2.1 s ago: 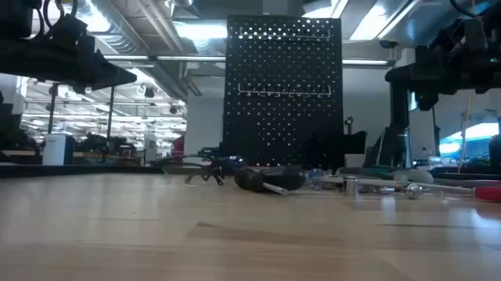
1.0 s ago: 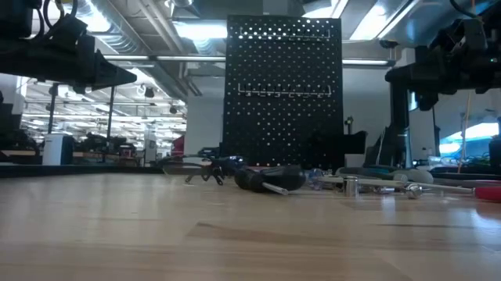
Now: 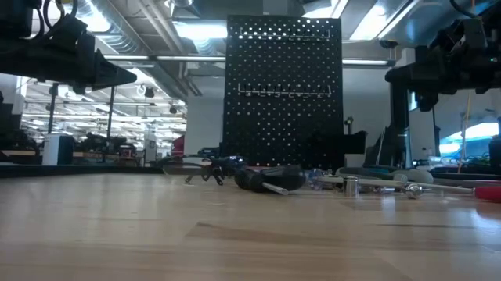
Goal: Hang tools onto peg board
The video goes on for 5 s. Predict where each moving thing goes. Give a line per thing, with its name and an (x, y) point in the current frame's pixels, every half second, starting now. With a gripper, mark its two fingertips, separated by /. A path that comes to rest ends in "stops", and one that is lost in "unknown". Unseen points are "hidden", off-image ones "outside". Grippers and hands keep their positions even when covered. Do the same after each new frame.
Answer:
robot's left gripper: (135, 80)/(136, 79) (135, 80)/(136, 78) (135, 80)/(136, 78) (137, 60)/(137, 58) (137, 57)/(137, 55) (137, 57)/(138, 55) (137, 57)/(138, 55) (138, 67)/(138, 65) (137, 64)/(138, 62) (138, 72)/(138, 71) (138, 73)/(138, 71)
robot's right gripper: (389, 73)/(388, 76) (387, 65)/(387, 68) (380, 55)/(380, 55) (361, 62)/(361, 63) (364, 116)/(366, 119) (404, 141)/(418, 150) (402, 164)/(418, 169) (395, 172)/(409, 176) (393, 174)/(403, 177) (396, 181)/(406, 184) (389, 179)/(402, 183)

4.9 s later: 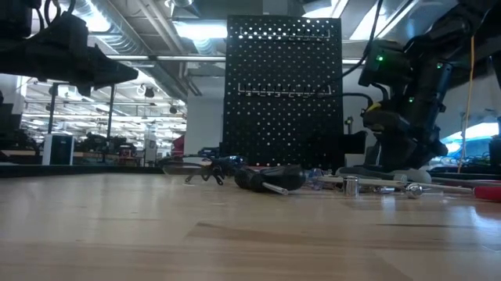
blue-handled screwdriver: (410, 174) (410, 174) (402, 163) (384, 118) (366, 55) (341, 11) (335, 17) (329, 23) (323, 30) stops
round chrome socket: (413, 191) (413, 191) (413, 191) (413, 191) (413, 191) (413, 191) (416, 191) (419, 191) (422, 191) (427, 191) (430, 191)
robot's right gripper: (390, 180)/(402, 183) (391, 182)/(401, 184) (393, 177)/(401, 177) (362, 111)/(368, 114) (335, 40)/(341, 46) outside outside (312, 8)/(320, 10) (316, 19)/(324, 21) (317, 23)/(327, 25) (315, 21)/(329, 24)

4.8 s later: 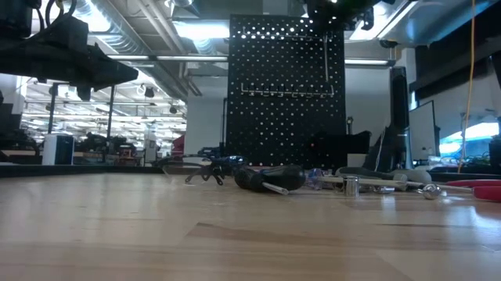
grey and black screwdriver: (380, 177) (380, 177) (380, 177) (380, 177) (380, 177) (380, 177) (380, 177) (386, 178) (391, 178) (389, 177) (373, 160)
robot's right gripper: (315, 24)/(328, 27) (318, 8)/(334, 13) outside outside (355, 67)/(361, 75) (376, 104)/(382, 103) (390, 154)/(400, 154) (401, 169)/(413, 168) (411, 185)/(422, 183) (411, 184)/(417, 182) (392, 159)/(398, 158)

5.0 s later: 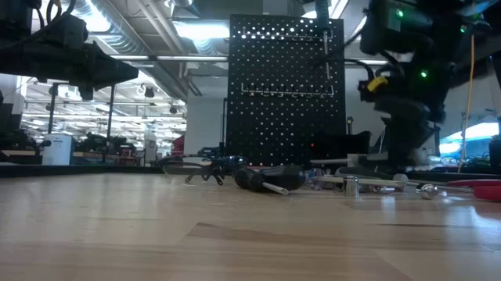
grey and black screwdriver: (373, 160) (314, 115) (288, 60) (262, 6) (250, 5) (244, 48) (241, 65) stops
robot's left gripper: (138, 76)/(138, 74) (138, 75)/(139, 73) (137, 42)/(136, 38) (158, 24)/(157, 18) (192, 19)/(192, 5) (193, 25)/(193, 10) (197, 45)/(197, 29) (207, 51)/(207, 35) (208, 50)/(208, 40) (208, 46)/(208, 44) (206, 48)/(206, 47)
robot's right gripper: (392, 159)/(398, 158) (328, 116)/(334, 120) (293, 74)/(300, 80) (268, 15)/(275, 23) (264, 19)/(270, 26) (262, 73)/(267, 74) (260, 84)/(263, 82) stops

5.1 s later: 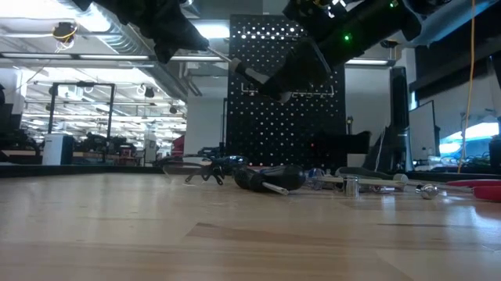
grey and black screwdriver: (241, 68) (240, 63) (236, 41) hidden hidden hidden hidden hidden hidden hidden hidden
robot's left gripper: (206, 48)/(206, 47) (205, 45)/(205, 45) (197, 5)/(197, 4) outside outside outside outside outside outside stops
robot's right gripper: (261, 87)/(265, 85) (270, 78)/(277, 77) (299, 50)/(303, 57) outside/(292, 10) outside outside outside outside outside outside outside

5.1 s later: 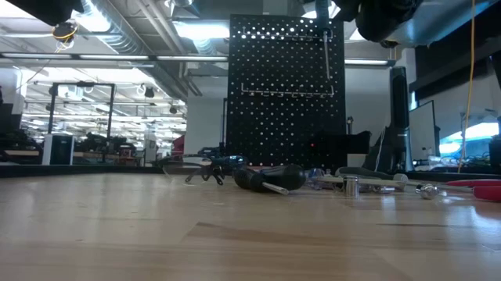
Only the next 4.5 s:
grey and black screwdriver: hidden hidden hidden hidden hidden hidden hidden (309, 3) (310, 9) (312, 15)
robot's left gripper: outside outside outside outside outside outside outside stops
robot's right gripper: outside outside outside outside outside outside outside outside outside/(317, 0) (308, 8)/(314, 10)

